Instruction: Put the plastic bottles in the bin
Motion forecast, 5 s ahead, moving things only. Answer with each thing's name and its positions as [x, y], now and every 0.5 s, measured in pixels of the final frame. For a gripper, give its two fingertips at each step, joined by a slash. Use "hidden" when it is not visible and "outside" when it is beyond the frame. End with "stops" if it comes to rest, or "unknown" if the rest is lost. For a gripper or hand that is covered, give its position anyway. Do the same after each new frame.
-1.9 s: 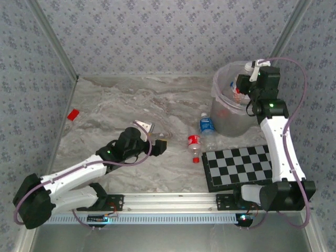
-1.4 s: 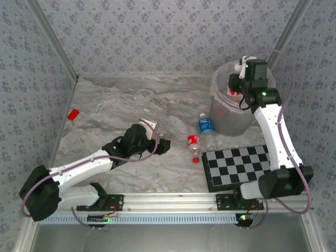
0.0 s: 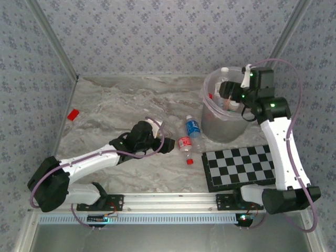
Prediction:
cola bottle with red label: [184, 142] [181, 143] [178, 143] [175, 143] [170, 138] [164, 132] [165, 124] [170, 115] [182, 106] [221, 90] [232, 91]
water bottle with blue label: [195, 134] [192, 135] [188, 135] stops
clear bottle with white cap and red-white label: [222, 91] [221, 93] [219, 95] [218, 96] stops
robot's left gripper: [159, 136]/[174, 141] [164, 139]/[179, 144] [168, 144]/[184, 148] [166, 144]/[181, 147] [167, 144]/[177, 145] [159, 137]/[167, 137] [157, 129]/[164, 131] [163, 127]/[168, 130] [155, 125]/[167, 131] [148, 132]/[161, 137] [145, 134]/[158, 138]
robot's right gripper: [224, 88]/[241, 91] [225, 81]/[234, 82] [226, 89]/[229, 90] [221, 90]/[228, 92] [232, 87]/[244, 90] [210, 107]/[219, 108] [179, 119]/[189, 116] [165, 112]/[175, 109] [183, 87]/[189, 85] [242, 58]/[250, 58] [230, 83]/[236, 83]

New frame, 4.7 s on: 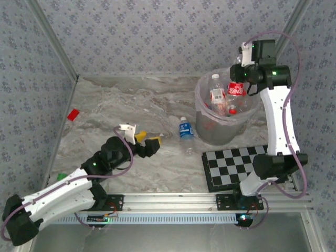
grey bin with plastic liner: [225, 106] [224, 106] [222, 107] [221, 108] [220, 107] [220, 107] [213, 106] stops
cola bottle with red label: [236, 84] [230, 95] [228, 96] [227, 98] [225, 95] [225, 97] [217, 97] stops
water bottle with blue label: [186, 135] [185, 135] [186, 135] [186, 135] [186, 135] [186, 135] [183, 135] [180, 134] [178, 134] [175, 134] [175, 134]
clear bottle with white cap and red-white label: [218, 97] [216, 98] [214, 99] [213, 100] [212, 98] [211, 99] [204, 99] stops
robot's left gripper: [146, 133]/[160, 138] [144, 134]/[158, 138] [144, 135]/[157, 139] [145, 136]/[158, 139] [145, 136]/[158, 139] [149, 136]/[163, 139] [162, 134]/[177, 136] [171, 140]/[186, 140] [174, 139]/[183, 139] [157, 131]/[165, 131] [159, 139]/[176, 142]
robot's right gripper: [234, 72]/[241, 72] [225, 87]/[231, 87] [221, 87]/[229, 87] [221, 80]/[236, 80] [223, 81]/[230, 82] [221, 85]/[226, 86] [212, 84]/[217, 85] [218, 88]/[229, 90] [226, 92]/[238, 93] [210, 97]/[221, 97] [213, 99]/[225, 99]

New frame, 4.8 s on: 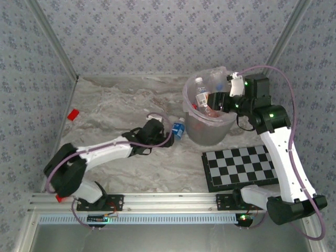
grey bin with plastic liner: [213, 106] [213, 106] [213, 106] [213, 106] [213, 106] [213, 106] [213, 106] [213, 106] [212, 106] [206, 108] [205, 109]
cola bottle with red label: [219, 96] [219, 96] [219, 96] [219, 96] [219, 96] [219, 96] [219, 96] [219, 96] [218, 98] [197, 98] [189, 101]
water bottle with blue label: [175, 134] [175, 134] [169, 124] [161, 116] [152, 108] [160, 107] [192, 82] [246, 77] [235, 86] [214, 95] [213, 93]
robot's left gripper: [153, 135]/[170, 137] [163, 141]/[175, 143] [159, 134]/[167, 135] [142, 133]/[149, 133] [149, 122]/[154, 122] [157, 120]/[163, 122] [157, 120]/[168, 123] [164, 120]/[177, 122] [165, 120]/[177, 123] [158, 115]/[170, 115] [155, 113]/[168, 114]
robot's right gripper: [209, 98]/[219, 98] [219, 101]/[231, 102] [215, 100]/[227, 101] [193, 103]/[203, 102] [155, 111]/[168, 105] [158, 104]/[165, 101] [190, 81]/[197, 79] [246, 73]/[254, 73] [233, 81]/[240, 82] [213, 91]/[218, 92] [215, 87]/[230, 89]

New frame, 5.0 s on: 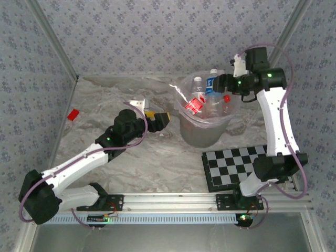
grey bin with plastic liner: [205, 109] [205, 109] [205, 109] [205, 109] [205, 109] [206, 109] [206, 110] [205, 113] [203, 115] stops
cola bottle with red label: [189, 101] [189, 101] [189, 101] [192, 100] [206, 102] [208, 106] [207, 109] [201, 112] [195, 115] [191, 117] [191, 118]
water bottle with blue label: [213, 93] [213, 93] [213, 93] [213, 93] [213, 93] [214, 93] [215, 92] [214, 96] [212, 101] [211, 105] [210, 106]
robot's left gripper: [155, 113]/[168, 114] [150, 96]/[163, 96] [136, 114]/[149, 113] [132, 116]/[145, 115] [136, 115]/[150, 114] [141, 116]/[154, 115] [144, 114]/[157, 113] [145, 114]/[157, 112] [145, 114]/[158, 112] [147, 96]/[160, 95] [150, 98]/[163, 97]
robot's right gripper: [215, 87]/[230, 89] [194, 84]/[209, 79] [164, 92]/[180, 77] [167, 85]/[176, 77] [205, 68]/[216, 65] [204, 77]/[214, 75] [203, 82]/[213, 79] [200, 86]/[211, 83] [193, 91]/[202, 88] [175, 99]/[184, 97] [181, 111]/[196, 108]

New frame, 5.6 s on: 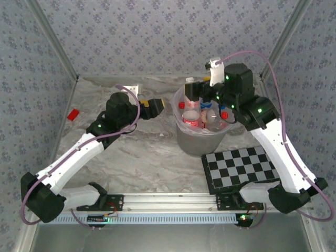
cola bottle with red label: [192, 118] [192, 122] [191, 125] [191, 125] [191, 125] [191, 125] [191, 125] [191, 125] [192, 125] stops
clear bottle with white cap and red-white label: [192, 101] [190, 104] [189, 108] [187, 109] [187, 108] [187, 107] [187, 107] [188, 106] [190, 104] [193, 103] [197, 103]
robot's left gripper: [149, 102]/[162, 101] [150, 103]/[163, 102] [151, 104]/[164, 103] [152, 104]/[164, 103] [152, 104]/[165, 103] [152, 105]/[165, 104] [153, 103]/[166, 103] [156, 100]/[169, 99] [159, 100]/[171, 99] [167, 89]/[179, 88] [174, 97]/[187, 96]
robot's right gripper: [187, 85]/[204, 80] [184, 86]/[196, 83] [186, 97]/[197, 96] [182, 102]/[192, 100] [184, 100]/[195, 99] [188, 99]/[203, 96] [186, 104]/[198, 103] [184, 103]/[196, 102] [192, 101]/[209, 99] [213, 76]/[229, 75] [216, 86]/[227, 86]

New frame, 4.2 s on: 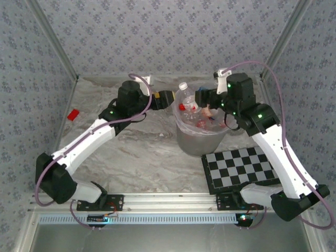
grey bin with plastic liner: [203, 117] [204, 117] [205, 117] [201, 116] [188, 114] [174, 111] stops
cola bottle with red label: [193, 125] [194, 125] [194, 125] [191, 124] [178, 122] [165, 119] stops
water bottle with blue label: [208, 101] [210, 103] [211, 104] [205, 103] [188, 100] [172, 97] [169, 97] stops
clear bottle with white cap and red-white label: [191, 103] [195, 103] [198, 103] [193, 102] [177, 100] [161, 98] [158, 98] stops
robot's left gripper: [161, 96]/[173, 94] [170, 91]/[182, 90] [173, 97]/[186, 97] [160, 75]/[176, 76] [177, 86]/[193, 91] [151, 89]/[167, 90] [141, 81]/[160, 83] [96, 93]/[119, 92] [79, 139]/[98, 131] [86, 128]/[105, 124] [91, 122]/[109, 119]
robot's right gripper: [198, 93]/[216, 90] [214, 75]/[227, 75] [216, 91]/[229, 91] [226, 96]/[244, 98] [222, 113]/[233, 115] [196, 101]/[204, 101] [217, 88]/[236, 90] [231, 121]/[251, 126] [233, 126]/[252, 131] [233, 121]/[251, 125] [227, 120]/[246, 122]

